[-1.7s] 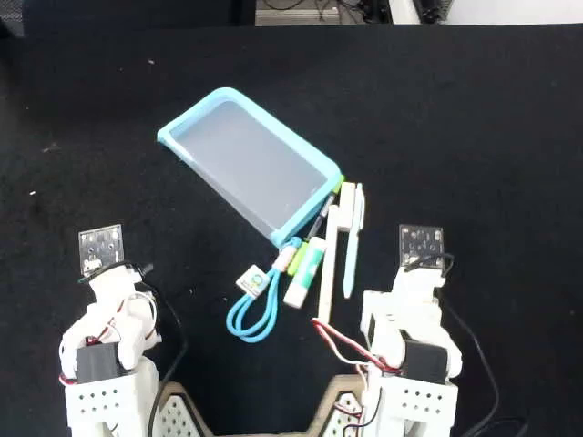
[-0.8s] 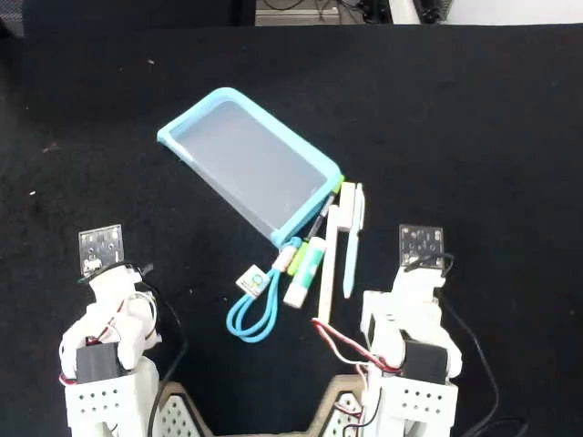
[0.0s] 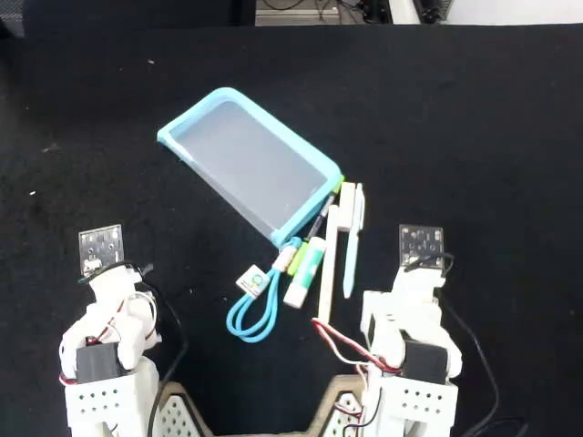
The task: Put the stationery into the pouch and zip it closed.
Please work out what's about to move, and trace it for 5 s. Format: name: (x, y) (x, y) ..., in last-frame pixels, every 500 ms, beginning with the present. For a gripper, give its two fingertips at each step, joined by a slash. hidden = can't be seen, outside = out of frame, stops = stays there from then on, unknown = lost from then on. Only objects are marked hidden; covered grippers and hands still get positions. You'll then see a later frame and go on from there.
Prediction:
left gripper: (123, 293)/(137, 290) (123, 293)/(137, 290) (123, 293)/(137, 290) (126, 293)/(139, 291) (134, 293)/(148, 292) (124, 285)/(138, 283) (79, 249)/(97, 246) (62, 234)/(89, 233) (61, 220)/(88, 214) (64, 212)/(91, 204) (88, 213)/(122, 208)
right gripper: (399, 296)/(414, 297) (399, 296)/(414, 297) (399, 296)/(414, 297) (398, 296)/(412, 297) (394, 296)/(409, 297) (393, 277)/(410, 278) (389, 235)/(413, 236) (396, 220)/(423, 220) (413, 212)/(440, 211) (408, 206)/(436, 203) (333, 210)/(364, 203)

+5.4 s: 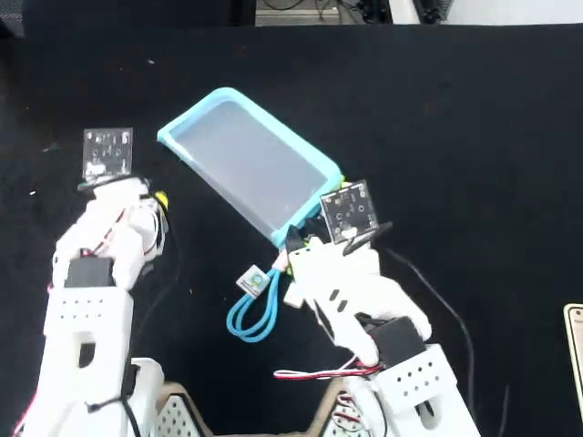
blue translucent zip pouch: (250, 167) (250, 167) (250, 167) (248, 166) (242, 162) (242, 162) (242, 162) (240, 163) (252, 168) (261, 181) (263, 184)
green and black pen: (316, 226) hidden (316, 226) (313, 226) (302, 224) (305, 226) (312, 230) (314, 234) stops
left gripper: (123, 197)/(161, 192) (123, 228)/(162, 226) (123, 229)/(162, 228) stops
right gripper: (291, 225)/(322, 217) (290, 244)/(319, 233) (282, 248)/(312, 237) (278, 258)/(309, 244) (268, 259)/(299, 244) (266, 256)/(293, 242) (271, 252)/(281, 248) (273, 256)/(281, 249) (294, 251)/(302, 245) (306, 269)/(314, 263) (308, 273)/(315, 267)

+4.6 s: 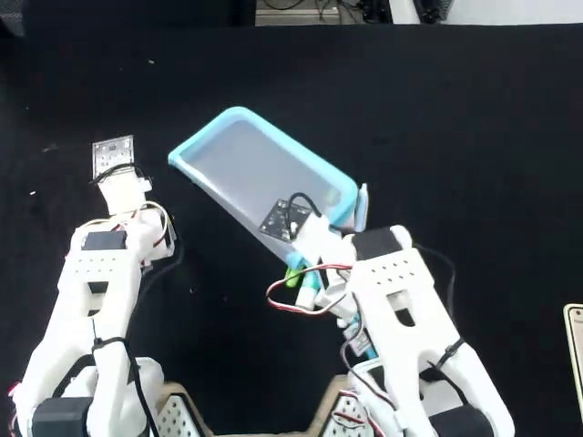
blue translucent zip pouch: (263, 184) (263, 184) (263, 184) (263, 184) (263, 184) (262, 182) (255, 175) (248, 168) (239, 168) (225, 178) (230, 181)
left gripper: (124, 233)/(163, 231) (123, 233)/(162, 231) (121, 233)/(160, 231) (120, 233)/(159, 230) (120, 233)/(159, 230) (120, 232)/(159, 229) (120, 226)/(159, 224) (120, 219)/(158, 218) (119, 215)/(157, 214) (116, 214)/(155, 212) (147, 211)/(185, 221)
right gripper: (309, 273)/(316, 267) (307, 273)/(314, 267) (306, 273)/(313, 267) (305, 273)/(312, 266) (306, 271)/(314, 265) (303, 270)/(310, 263) (285, 254)/(291, 247) (266, 238)/(272, 230) (243, 229)/(248, 220) (212, 229)/(217, 219) (216, 235)/(220, 226)

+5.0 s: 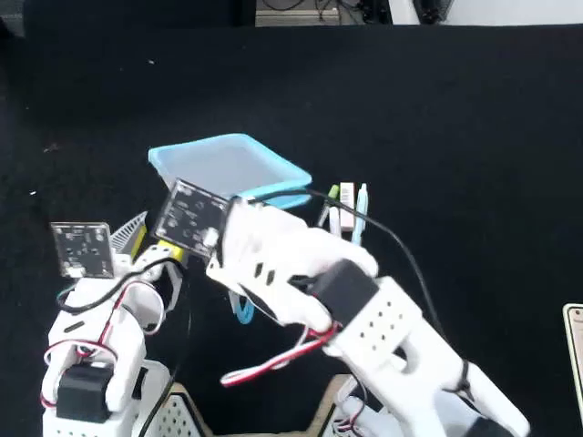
blue translucent zip pouch: (230, 181) (231, 184) (231, 187) (230, 187) (237, 185) (238, 186) (236, 185) (234, 183) (238, 180) (242, 187) (235, 187)
left gripper: (147, 211)/(185, 221) (149, 211)/(187, 220) (142, 209)/(181, 215) (118, 209)/(160, 206) (154, 224)/(194, 227) (187, 234)/(226, 245) (199, 229)/(239, 243) (189, 221)/(230, 231) (186, 218)/(227, 229) (148, 210)/(190, 215) (109, 207)/(153, 202)
right gripper: (216, 235)/(220, 226) (219, 237)/(223, 228) (219, 237)/(224, 228) (213, 229)/(219, 221) (232, 236)/(237, 228) (233, 238)/(239, 229) (234, 237)/(239, 229) (234, 236)/(239, 228) (232, 234)/(237, 225) (227, 225)/(232, 217) (199, 206)/(205, 197)

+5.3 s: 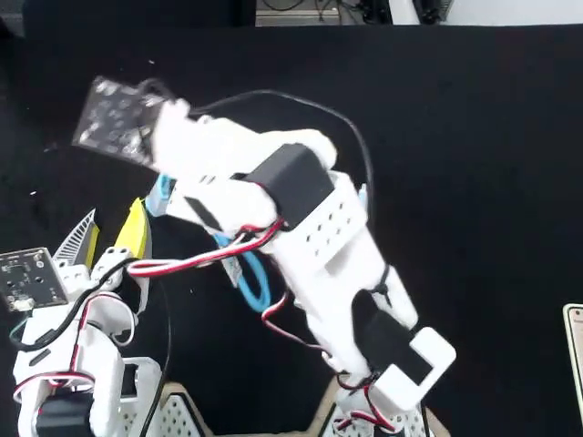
blue translucent zip pouch: (228, 179) (232, 178) (235, 192) (235, 190) (235, 189) (235, 188) (234, 186) (233, 183) (234, 181) (242, 178) (244, 176)
left gripper: (95, 208)/(139, 198) (129, 209)/(172, 204) (118, 210)/(166, 207) (163, 209)/(210, 219) (174, 191)/(219, 204) (180, 194)/(212, 203) (172, 190)/(197, 196) (164, 185)/(182, 189) (161, 180)/(173, 181) (175, 170)/(186, 171) (180, 164)/(190, 166)
right gripper: (174, 190)/(180, 181) (206, 184)/(213, 176) (227, 218)/(233, 210) (227, 217)/(233, 208) (227, 216)/(233, 208) (225, 216)/(231, 208) (248, 202)/(255, 194) (271, 188)/(278, 181) (292, 176)/(299, 169) (302, 171)/(310, 164) (308, 168)/(315, 160)

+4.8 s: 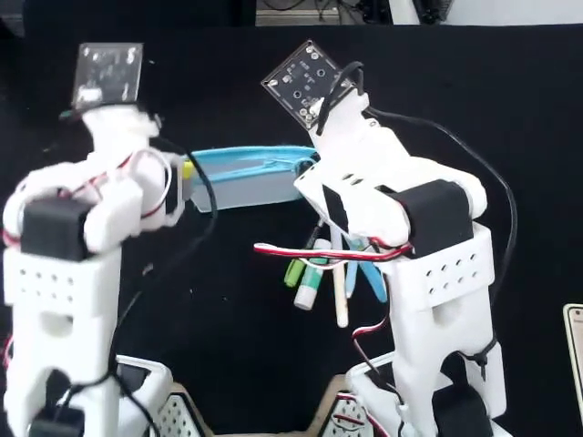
blue translucent zip pouch: (247, 177) (239, 175) (232, 173) (225, 170) (221, 169) (221, 173) (221, 177) stops
left gripper: (184, 164)/(194, 166) (173, 165)/(183, 167) (163, 167)/(172, 168) (156, 168)/(165, 169) (156, 169)/(165, 170) (157, 173)/(167, 175) (159, 178)/(168, 180) (159, 179)/(168, 181) stops
right gripper: (309, 168)/(316, 161) (306, 167)/(313, 159) (303, 165)/(310, 158) (303, 164)/(310, 157) (297, 163)/(310, 154) (316, 164)/(341, 154) (360, 172)/(389, 166) (350, 180)/(379, 175) (339, 187)/(368, 185) (343, 190)/(371, 188) (348, 208)/(374, 205)

